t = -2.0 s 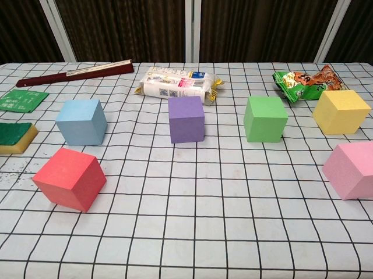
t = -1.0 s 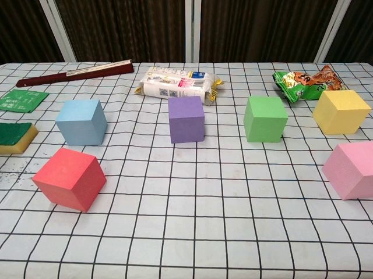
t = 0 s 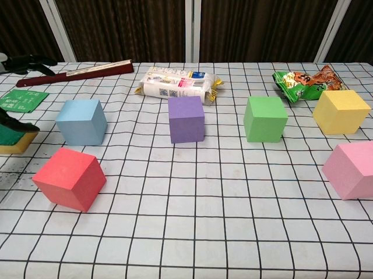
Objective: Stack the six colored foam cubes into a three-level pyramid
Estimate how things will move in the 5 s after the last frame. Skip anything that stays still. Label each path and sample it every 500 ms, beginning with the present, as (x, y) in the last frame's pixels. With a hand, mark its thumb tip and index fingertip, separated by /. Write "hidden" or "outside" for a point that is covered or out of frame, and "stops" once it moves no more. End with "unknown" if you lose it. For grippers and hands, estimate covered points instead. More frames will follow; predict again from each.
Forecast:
light blue foam cube: (82, 122) (82, 122) (82, 122) (100, 110) (132, 119) (146, 121) (149, 121) (151, 119) stops
left robot hand: (38, 130)/(54, 75) (69, 132)/(81, 86) (78, 136)/(81, 100) (99, 120)/(96, 88) (132, 128)/(129, 96) (147, 129)/(143, 98) (151, 130)/(147, 100) (154, 127)/(149, 97) (154, 129)/(149, 99) stops

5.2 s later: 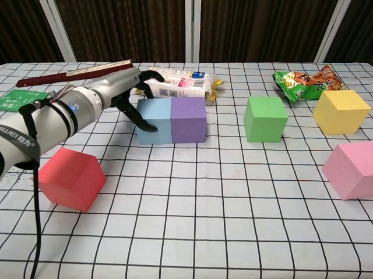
green foam cube: (265, 119) (265, 119) (265, 119) (265, 119) (265, 119) (265, 119) (261, 117) (245, 113) (231, 115) (225, 118) (220, 119)
left robot hand: (156, 130)/(151, 99) (154, 135)/(153, 98) (117, 120)/(122, 77) outside outside outside outside outside outside outside outside
right robot hand: outside outside outside outside (314, 107)/(298, 55) (292, 119)/(279, 71) (265, 125)/(261, 88) (243, 122)/(239, 90) (229, 124)/(225, 93) (221, 127)/(218, 96) (217, 128)/(214, 97)

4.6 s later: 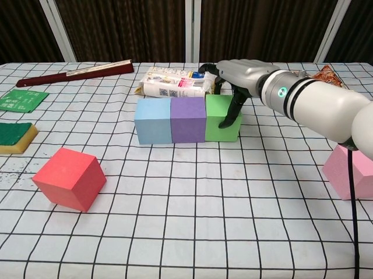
light blue foam cube: (154, 121) (150, 120) (149, 120) (149, 120) (149, 120) (148, 120) stops
purple foam cube: (188, 120) (185, 120) (184, 120) (184, 120) (183, 120) (183, 120) stops
green foam cube: (223, 118) (220, 119) (219, 120) (220, 120) (220, 121) (218, 121) stops
right robot hand: (220, 127)/(217, 96) (216, 128)/(213, 97) (214, 129)/(213, 98) (216, 129)/(215, 98) (216, 129)/(215, 98) (213, 129)/(213, 99) (212, 130)/(211, 99) (211, 130)/(210, 100) (212, 133)/(208, 100) (215, 127)/(206, 86) (257, 79)/(249, 29)

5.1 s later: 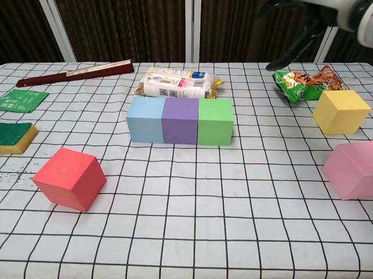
red foam cube: (70, 179) (70, 179) (70, 179) (71, 170) (47, 97) (94, 72) (133, 80) (142, 87) (143, 91) stops
left robot hand: outside outside (31, 194)/(76, 136) (52, 182)/(78, 140) (32, 100)/(45, 68) (86, 71)/(90, 44) (130, 80)/(129, 55) (140, 88)/(138, 61) (140, 89)/(143, 63) (103, 71)/(112, 37) outside
right robot hand: (268, 68)/(259, 16) outside outside outside outside outside outside outside outside outside (273, 55)/(268, 0)

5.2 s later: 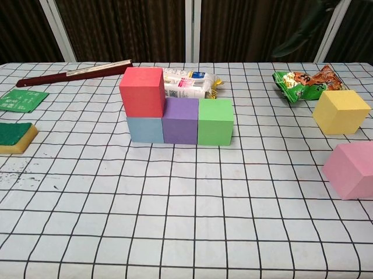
red foam cube: (143, 92) (143, 92) (143, 92) (143, 91) (143, 91) (142, 87) (144, 77) (158, 86) (158, 91) stops
right robot hand: (273, 55)/(268, 0) (178, 105)/(159, 52) (156, 103)/(147, 66) (153, 89)/(151, 63) (152, 88)/(148, 57) (146, 98)/(146, 62) (148, 87)/(153, 54) (164, 96)/(163, 62) (164, 100)/(163, 67) stops

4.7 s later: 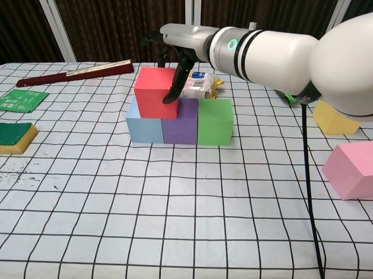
pink foam cube: (357, 170) (357, 170) (357, 170) (357, 170) (357, 170) (357, 170) (357, 170) (358, 158) (348, 110) (284, 67) (226, 79)
right robot hand: (164, 102)/(161, 69) (164, 102)/(162, 69) (166, 102)/(160, 67) (196, 91)/(187, 42) (318, 95)/(303, 26) (351, 145)/(345, 88) (372, 181)/(362, 132) (372, 175)/(341, 128) (357, 122)/(343, 80) (285, 75)/(277, 36) (225, 86)/(212, 53)

